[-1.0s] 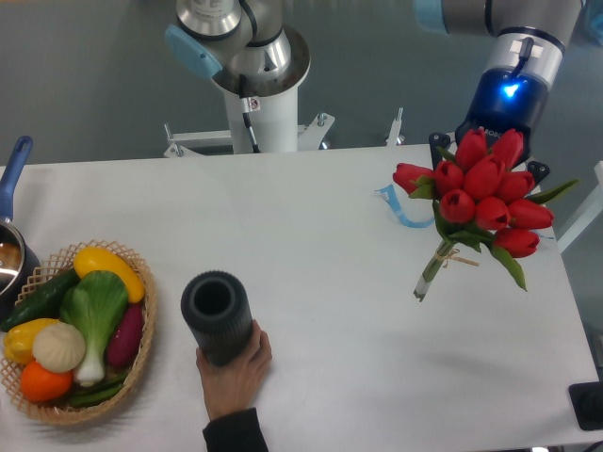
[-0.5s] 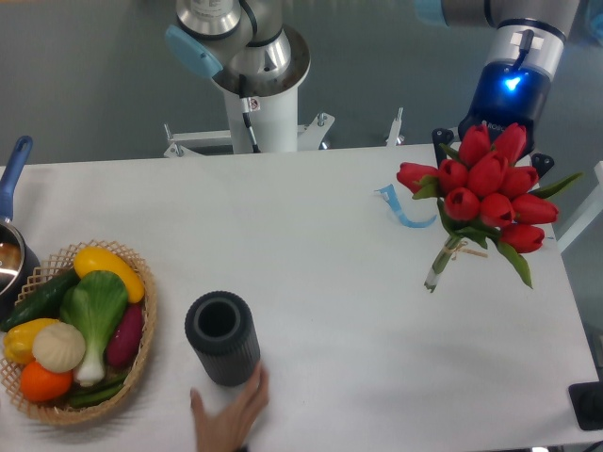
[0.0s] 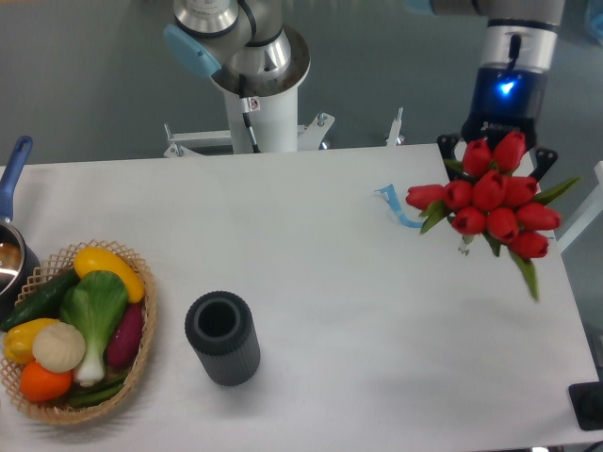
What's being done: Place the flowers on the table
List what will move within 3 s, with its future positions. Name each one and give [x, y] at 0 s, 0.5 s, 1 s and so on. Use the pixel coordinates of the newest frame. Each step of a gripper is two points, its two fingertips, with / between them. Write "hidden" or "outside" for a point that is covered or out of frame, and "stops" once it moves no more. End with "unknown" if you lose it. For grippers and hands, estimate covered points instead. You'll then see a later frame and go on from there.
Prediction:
red tulip bouquet: [490, 204] [436, 254] [401, 293] [393, 318] [388, 334] [386, 337] [385, 340]
gripper: [497, 220]/[471, 215] [450, 249]/[429, 243] [420, 284]/[404, 275] [412, 316]/[397, 305] [419, 330]/[383, 304] [443, 319]/[396, 293] [485, 260]/[430, 234]

